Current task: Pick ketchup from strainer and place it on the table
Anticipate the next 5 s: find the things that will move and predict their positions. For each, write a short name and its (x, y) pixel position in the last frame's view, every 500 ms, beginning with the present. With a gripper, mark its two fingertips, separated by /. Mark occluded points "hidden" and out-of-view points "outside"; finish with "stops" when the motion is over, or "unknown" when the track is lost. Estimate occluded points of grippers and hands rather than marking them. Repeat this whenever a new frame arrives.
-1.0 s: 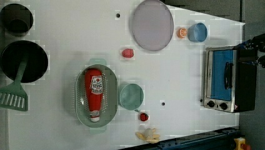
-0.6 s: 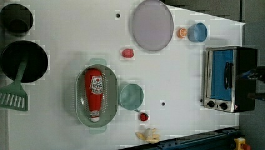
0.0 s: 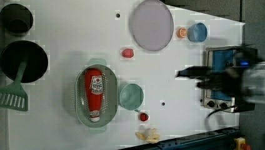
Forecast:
red ketchup bottle: (94, 93) (94, 93) (94, 93) (94, 93) (94, 93) (94, 93) (109, 88) (136, 78) (170, 68) (198, 64) (198, 69)
robot gripper: (176, 75)/(197, 85) (120, 105)/(137, 106) (100, 99)/(115, 101) (90, 101)/(104, 101) (87, 98)/(101, 98) (86, 95)/(100, 95) (100, 89)/(114, 90) (126, 78)/(140, 80) (161, 65)/(175, 71) (191, 61)/(203, 71) (199, 63)/(210, 75)

